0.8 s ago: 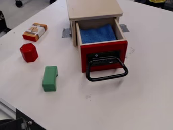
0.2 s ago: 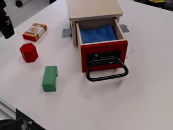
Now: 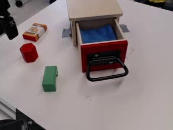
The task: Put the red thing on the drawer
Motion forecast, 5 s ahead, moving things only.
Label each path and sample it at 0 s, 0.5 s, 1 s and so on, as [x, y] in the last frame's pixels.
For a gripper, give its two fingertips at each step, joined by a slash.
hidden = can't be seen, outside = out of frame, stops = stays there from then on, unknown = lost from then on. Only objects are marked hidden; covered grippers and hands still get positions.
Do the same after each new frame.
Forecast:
red hexagonal block: [29, 53] [29, 53] [29, 53] [31, 51] [32, 51] stops
black robot gripper: [14, 37]/[1, 31] [23, 44]/[10, 38] [33, 54]/[20, 47] [40, 57]/[27, 48] [44, 50]/[30, 42] [41, 46]/[28, 38] [35, 46]/[22, 39] [31, 50]/[19, 43] [28, 53]/[16, 46] [28, 56]/[16, 49] [34, 60]/[21, 53]

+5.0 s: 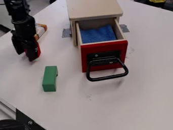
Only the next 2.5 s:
red hexagonal block: [32, 50] [33, 47] [34, 43] [39, 39] [59, 33] [78, 27]
black robot gripper: [34, 60]/[21, 53] [37, 56]/[24, 50] [40, 52]/[27, 46] [46, 47]/[33, 42] [65, 42]/[53, 36] [85, 36]/[72, 30]

